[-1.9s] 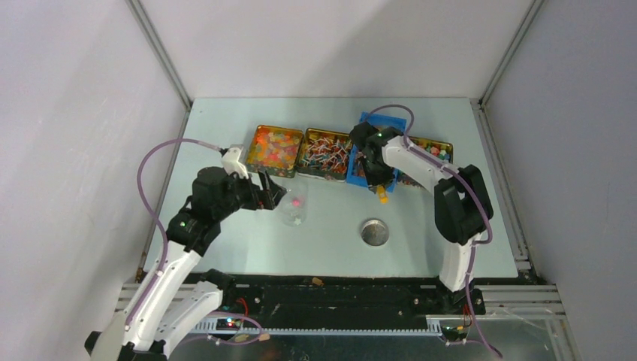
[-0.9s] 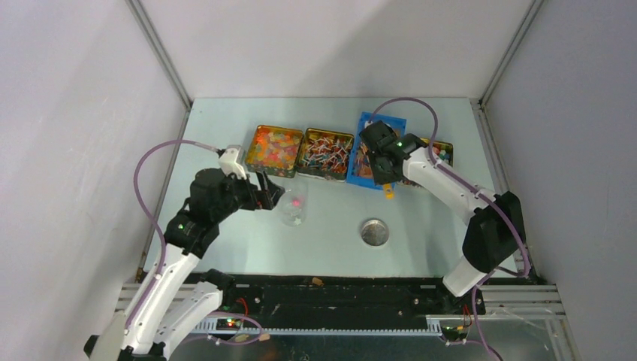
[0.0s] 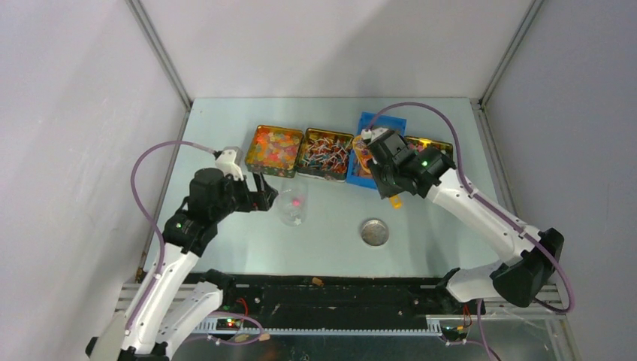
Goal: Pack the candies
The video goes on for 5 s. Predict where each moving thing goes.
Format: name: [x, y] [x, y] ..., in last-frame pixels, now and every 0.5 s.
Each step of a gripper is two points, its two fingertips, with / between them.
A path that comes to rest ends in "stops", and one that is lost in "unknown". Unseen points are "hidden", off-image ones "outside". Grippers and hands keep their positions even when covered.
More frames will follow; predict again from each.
orange scoop: [376, 171] [360, 190] [319, 207] [309, 210] [308, 211] [308, 211] [311, 208] stops
robot's left gripper: [249, 190]/[276, 191] [250, 196]/[274, 194] [248, 198]/[272, 198] [253, 194]/[275, 192] [259, 192]/[280, 190] [262, 191]/[282, 188] [261, 186]/[281, 183] [264, 194]/[284, 192] [266, 195]/[286, 193] [264, 198]/[284, 195] [260, 190]/[282, 188]
robot's right gripper: [382, 190]/[389, 187] [372, 211]/[377, 207] [335, 222]/[339, 217] [324, 226]/[328, 220] [323, 226]/[327, 221] [324, 225]/[328, 220] [327, 219]/[331, 214] [326, 217]/[330, 212] stops

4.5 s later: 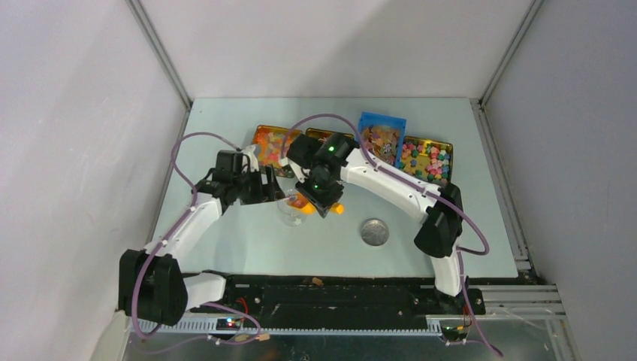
orange scoop: [312, 203] [312, 205] [312, 207] [313, 208] [315, 206] [326, 194] [333, 185] [350, 175] [350, 166] [344, 157] [344, 149]
robot's left gripper: [263, 198]/[284, 195] [260, 189]/[282, 187] [253, 193]/[276, 192] [245, 194]/[270, 195] [244, 193]/[269, 193] [249, 182]/[273, 180] [252, 183]/[275, 180] [254, 187]/[277, 183] [255, 186]/[278, 182] [253, 163]/[274, 158] [251, 153]/[272, 148]
robot's right gripper: [324, 215]/[328, 210] [325, 214]/[329, 209] [323, 215]/[327, 210] [325, 219]/[329, 213] [323, 215]/[328, 209] [338, 210]/[343, 205] [338, 203]/[343, 198] [351, 192]/[357, 189] [354, 192]/[360, 190] [344, 177]/[351, 176] [345, 161]/[352, 160]

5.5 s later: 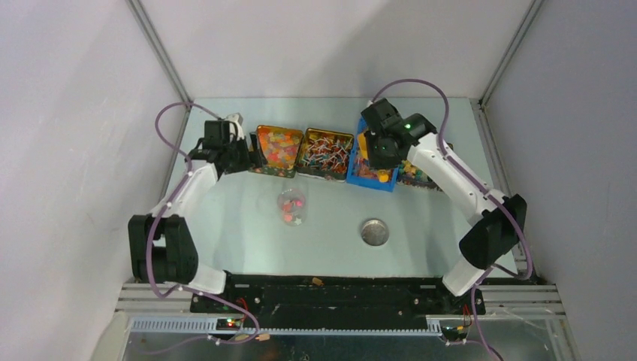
orange scoop: [372, 158] [378, 174] [369, 175] [370, 176] [371, 175] [371, 172] [372, 173] [375, 171] [377, 173] [361, 176] [325, 188]
robot's right gripper: [374, 169]/[380, 169] [381, 189]/[387, 189] [372, 187]/[379, 186] [370, 191]/[376, 190] [372, 187]/[378, 186] [372, 185]/[378, 185] [372, 187]/[378, 187] [374, 186]/[381, 185] [381, 189]/[388, 188] [370, 197]/[376, 195] [327, 210]/[332, 207]

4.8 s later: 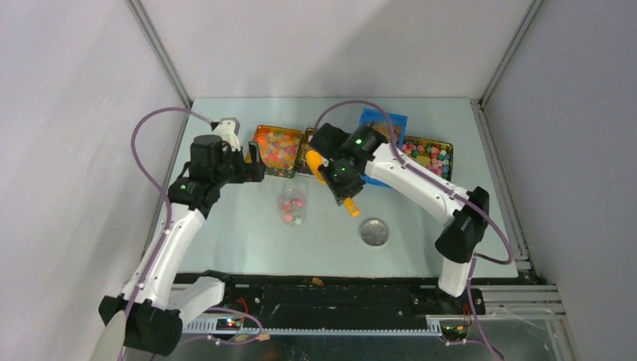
orange scoop: [331, 182] [313, 197] [303, 206] [304, 207] [307, 205] [309, 202] [311, 207] stops
robot's left gripper: [236, 166]/[264, 166] [243, 179]/[269, 177] [258, 190]/[279, 187] [259, 195]/[280, 192] [263, 198]/[284, 195] [262, 199]/[283, 196] [258, 194]/[281, 192] [251, 192]/[275, 191] [244, 192]/[270, 192] stops
robot's right gripper: [341, 202]/[347, 199] [316, 222]/[321, 218] [314, 224]/[319, 220] [314, 222]/[319, 217] [316, 217]/[321, 213] [318, 212]/[324, 208] stops

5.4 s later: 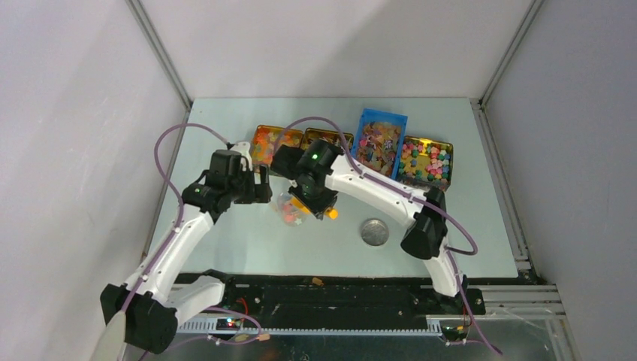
orange scoop: [313, 207] [323, 202] [329, 191] [356, 181] [378, 172] [369, 166] [365, 158] [373, 163] [378, 167] [380, 174] [379, 174]
robot's left gripper: [244, 193]/[270, 193] [253, 185]/[278, 182] [255, 181]/[279, 177] [253, 181]/[277, 178] [246, 186]/[271, 184] [246, 188]/[271, 185] [242, 188]/[268, 185] stops
robot's right gripper: [322, 216]/[327, 211] [340, 217]/[345, 212] [337, 208]/[343, 203] [351, 192]/[357, 189] [383, 190]/[390, 189] [367, 179]/[373, 177] [372, 172]/[379, 170] [390, 183]/[397, 182] [382, 178]/[388, 176] [388, 192]/[394, 190] [385, 184]/[391, 183]

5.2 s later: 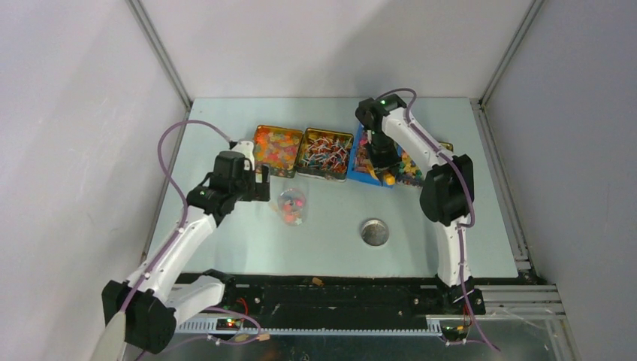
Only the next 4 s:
orange scoop: [378, 173] [378, 171] [377, 166] [379, 163] [379, 158] [378, 159] [353, 177] [332, 197] [320, 207]
robot's right gripper: [384, 183]/[390, 182] [382, 185]/[388, 184] [380, 182]/[386, 181] [382, 180]/[387, 180] [381, 175]/[387, 174] [382, 179]/[389, 177] [366, 201]/[371, 197] [343, 220]/[348, 215] [332, 227]/[337, 222]

